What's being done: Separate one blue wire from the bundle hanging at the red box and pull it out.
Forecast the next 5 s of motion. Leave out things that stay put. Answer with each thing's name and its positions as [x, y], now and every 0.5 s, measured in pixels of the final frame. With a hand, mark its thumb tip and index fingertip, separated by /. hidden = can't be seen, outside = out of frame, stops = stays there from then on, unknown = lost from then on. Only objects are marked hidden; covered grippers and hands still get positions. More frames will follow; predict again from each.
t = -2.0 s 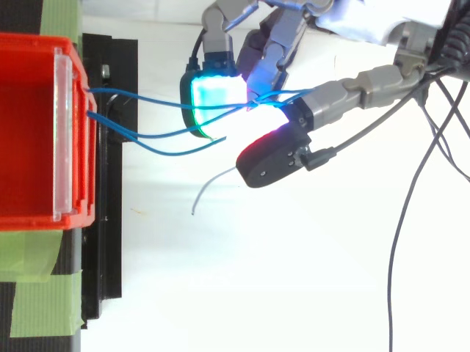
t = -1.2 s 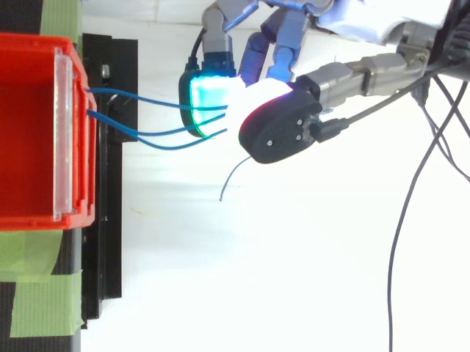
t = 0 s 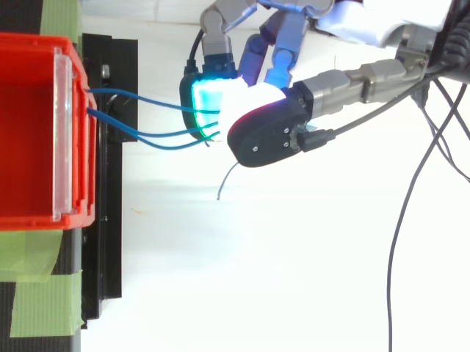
blue wire: [214, 124] [207, 127] [204, 131] [207, 130] [211, 126] [212, 124] [218, 123] [216, 126] [208, 131] [207, 131] [211, 129]
blue wire: [217, 138] [207, 141] [204, 141] [206, 145] [215, 147] [216, 140] [222, 136] [221, 140] [212, 144] [209, 144] [215, 147]
robot hand: [226, 145]/[214, 137] [227, 149]/[214, 136] [228, 152]/[214, 136] [235, 169]/[212, 135] [240, 174]/[212, 134] [232, 149]/[212, 134] [225, 140]/[212, 135] [224, 145]/[213, 136] [225, 149]/[213, 136] [228, 153]/[213, 135] [231, 154]/[211, 135]

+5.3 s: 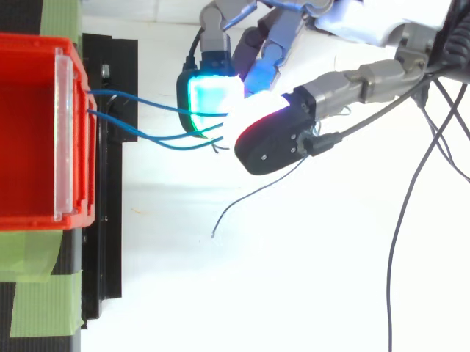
blue wire: [218, 116] [220, 116] [212, 117] [210, 117] [209, 116] [210, 115] [210, 114] [209, 114] [211, 112] [215, 110] [209, 111]
blue wire: [213, 128] [214, 127] [208, 129] [206, 130] [205, 131] [207, 134] [207, 137] [206, 139] [208, 139] [212, 139] [206, 136]
blue wire: [219, 149] [219, 145] [211, 146] [207, 147] [205, 147] [210, 140] [212, 135] [205, 137] [209, 134] [216, 133] [209, 131]
robot hand: [234, 154]/[211, 135] [228, 148]/[210, 134] [224, 148]/[209, 134] [230, 162]/[208, 134] [235, 174]/[206, 134] [230, 162]/[207, 134] [226, 154]/[207, 134] [231, 166]/[207, 134] [231, 159]/[208, 133] [225, 147]/[208, 133] [222, 147]/[209, 134]

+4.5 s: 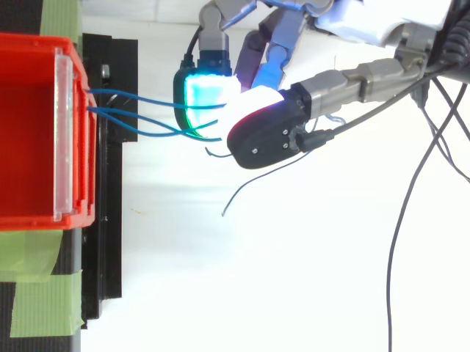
blue wire: [215, 110] [209, 111] [206, 113] [207, 112] [209, 111] [210, 110] [210, 111] [211, 115] [213, 120] [214, 124] [214, 124]
blue wire: [216, 133] [209, 131] [203, 139] [205, 141] [206, 144] [208, 147] [208, 146] [210, 147] [212, 148] stops
robot hand: [225, 147]/[208, 133] [222, 147]/[209, 134] [225, 155]/[209, 136] [225, 156]/[208, 136] [226, 157]/[208, 136] [227, 158]/[208, 136] [235, 166]/[208, 136] [233, 159]/[208, 136] [229, 149]/[207, 136] [228, 146]/[207, 136] [242, 169]/[206, 136]

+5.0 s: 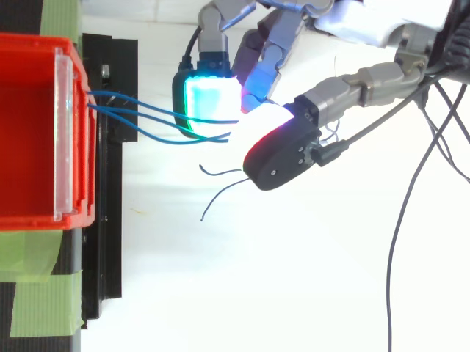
blue wire: [214, 124] [216, 122] [216, 123] [216, 126] [204, 127] [204, 130] [203, 132] [204, 135] [207, 139] stops
blue wire: [212, 141] [214, 139] [213, 138] [211, 139] [175, 167] [151, 170] [146, 168] stops
blue wire: [214, 149] [217, 149] [216, 147] [214, 145] [199, 145] [205, 155] [205, 157] [204, 159] [207, 163] stops
robot hand: [242, 169]/[206, 136] [232, 159]/[206, 134] [226, 155]/[205, 134] [223, 156]/[205, 137] [223, 158]/[203, 138] [224, 161]/[202, 139] [224, 165]/[202, 141] [226, 168]/[205, 146] [231, 170]/[211, 154] stops

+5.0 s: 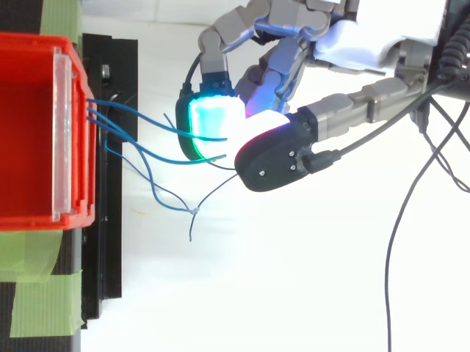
robot hand: [233, 169]/[213, 157] [233, 171]/[214, 158] [233, 173]/[213, 159] [232, 175]/[211, 160] [231, 177]/[210, 161] [232, 179]/[209, 161] [233, 178]/[208, 161] [243, 189]/[207, 162] [243, 191]/[207, 162] [234, 181]/[208, 162] [232, 181]/[207, 162]

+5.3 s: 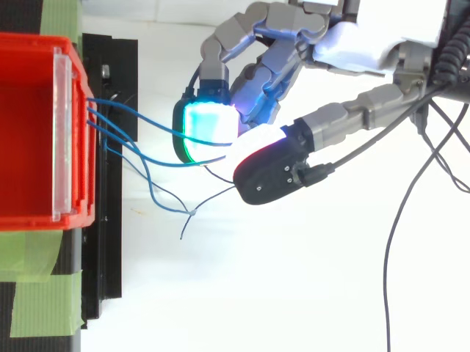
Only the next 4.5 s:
robot hand: [231, 183]/[206, 162] [234, 191]/[195, 160] [229, 185]/[196, 161] [225, 179]/[197, 163] [227, 180]/[200, 164] [230, 183]/[203, 165] [233, 186]/[206, 167] [233, 188]/[204, 167] [231, 190]/[201, 167] [231, 191]/[200, 167]

